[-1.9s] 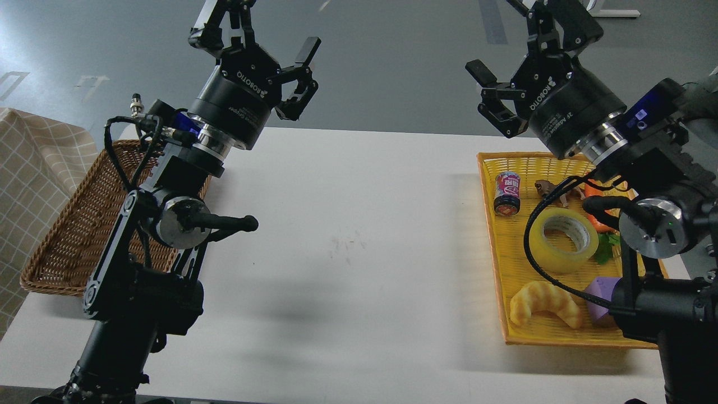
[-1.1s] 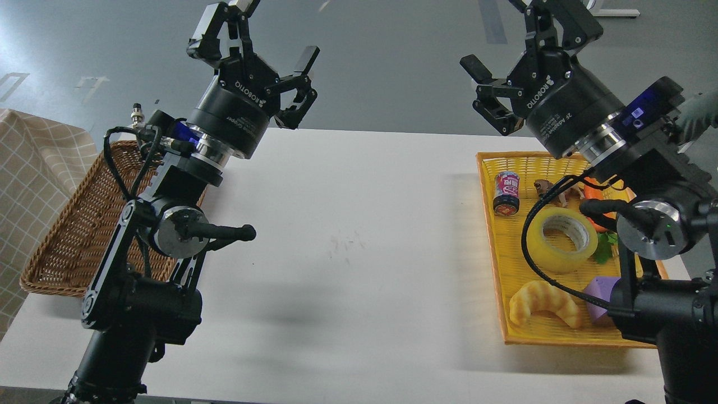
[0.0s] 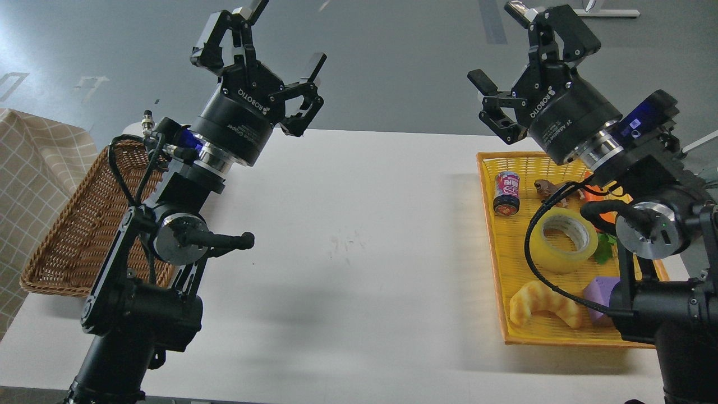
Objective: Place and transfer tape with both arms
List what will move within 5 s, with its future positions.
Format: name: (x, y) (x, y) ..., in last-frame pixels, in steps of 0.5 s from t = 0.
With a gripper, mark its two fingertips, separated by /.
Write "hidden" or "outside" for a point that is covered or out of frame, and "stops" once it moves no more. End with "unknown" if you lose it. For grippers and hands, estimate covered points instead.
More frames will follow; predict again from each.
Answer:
robot's left gripper: outside/(317, 51) (264, 9)/(316, 61) (262, 13)/(313, 64) (252, 14)/(304, 64) (241, 12)/(295, 61) (236, 24)/(287, 71) (236, 27)/(287, 73) (238, 27)/(289, 73) (238, 27)/(289, 74) (237, 31)/(287, 77) (236, 35)/(286, 80)
robot's right gripper: (511, 3)/(474, 67) (503, 9)/(465, 73) (509, 19)/(468, 80) (502, 25)/(471, 82) (572, 102)/(594, 131) (591, 187)/(624, 204) (581, 203)/(618, 210) (571, 221)/(603, 227) (567, 229)/(597, 232) (569, 237)/(591, 239) (565, 234)/(583, 236)

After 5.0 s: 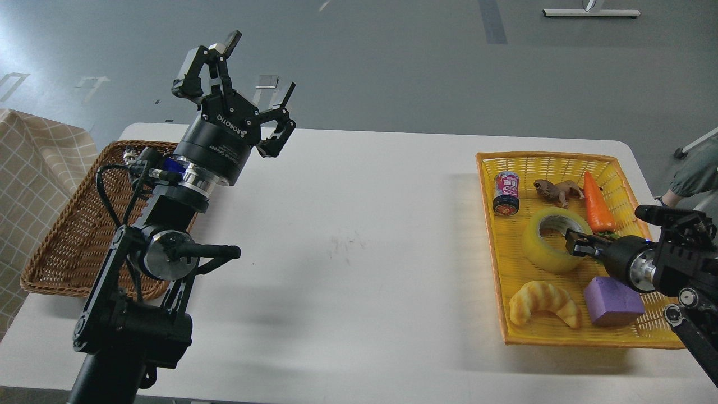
yellow tape roll: (558, 240) (552, 239) (544, 239) (540, 239) (538, 240) (539, 241) (537, 226) (498, 153) (437, 168) (387, 203) (359, 228)
robot's left gripper: (236, 35)/(286, 80) (232, 34)/(283, 79) (232, 37)/(283, 82) (232, 37)/(283, 82) (232, 39)/(283, 84) (233, 41)/(283, 86) (233, 48)/(282, 92) (234, 49)/(282, 93) (233, 50)/(281, 94) (221, 53)/(272, 95) (214, 56)/(266, 96)
robot's right gripper: (565, 234)/(583, 236) (564, 230)/(579, 232) (559, 226)/(571, 228) (558, 225)/(568, 226) (560, 228)/(566, 229) (563, 230)/(566, 230) (571, 215)/(574, 216) (540, 128)/(543, 128) (462, 152)/(465, 152) (402, 187)/(405, 187) (370, 214)/(373, 213)

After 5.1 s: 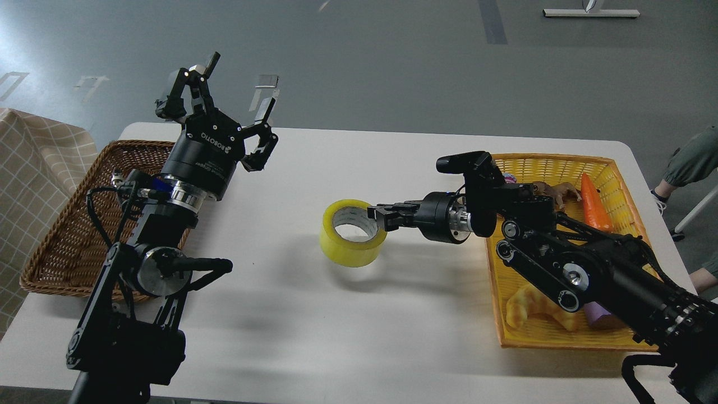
yellow tape roll: (353, 233) (352, 237) (351, 249) stops
robot's left gripper: (214, 56)/(266, 96) (214, 58)/(265, 98) (214, 61)/(265, 101) (210, 60)/(261, 100) (204, 58)/(256, 99) (200, 54)/(252, 95) (182, 49)/(238, 89) (185, 47)/(240, 90) (172, 13)/(223, 63) (283, 94)/(249, 99) (323, 176)/(283, 173)
robot's right gripper: (370, 213)/(374, 212) (366, 217)/(375, 215) (366, 220)/(377, 217) (360, 157)/(394, 156) (446, 22)/(436, 67) outside/(542, 26) outside/(555, 40) outside/(542, 42) outside/(539, 42) outside/(544, 37) outside/(562, 5)

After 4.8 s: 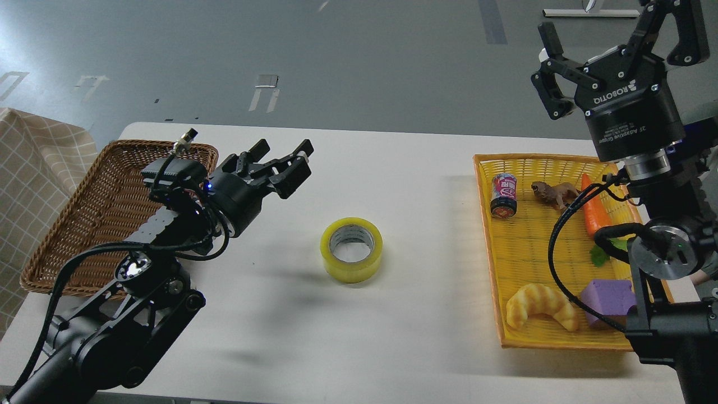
yellow tape roll: (351, 250) (351, 250) (351, 250) (351, 250) (351, 250) (353, 248) (355, 245) (357, 234) (332, 190) (254, 147) (189, 154)
robot's left gripper: (312, 148)/(271, 146) (312, 201)/(273, 198) (315, 221)/(277, 217) (342, 224)/(304, 217) (351, 232)/(312, 224) (351, 231)/(332, 226) (344, 227)/(333, 224) (339, 220)/(336, 219) (327, 169)/(324, 168) (239, 125)/(238, 125) (149, 131)/(148, 131)
robot's right gripper: outside/(552, 16) outside/(572, 1) outside/(573, 7) outside/(568, 27) outside/(565, 35) (635, 3)/(559, 53) (631, 9)/(557, 58) (627, 16)/(555, 64) (625, 16)/(553, 64) (599, 18)/(532, 66) (574, 23)/(513, 72)

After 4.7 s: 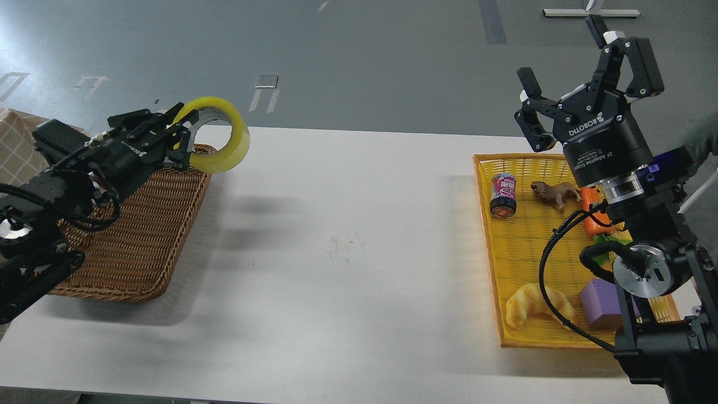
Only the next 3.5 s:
yellow tape roll: (211, 135) (174, 168) (136, 201) (129, 213) (123, 211) (123, 211) (123, 211) hidden
robot's left gripper: (190, 113)/(189, 112) (123, 141)/(121, 140) (116, 181)/(113, 180) (111, 197)/(94, 193) (116, 203)/(70, 195) (95, 126)/(57, 138) (200, 64)/(184, 83) outside/(255, 14)
robot's right gripper: (593, 16)/(527, 65) (565, 27)/(506, 76) (555, 36)/(499, 85) (554, 48)/(499, 95) (543, 57)/(490, 102) (545, 57)/(492, 103) (550, 52)/(496, 98) (568, 9)/(506, 60)

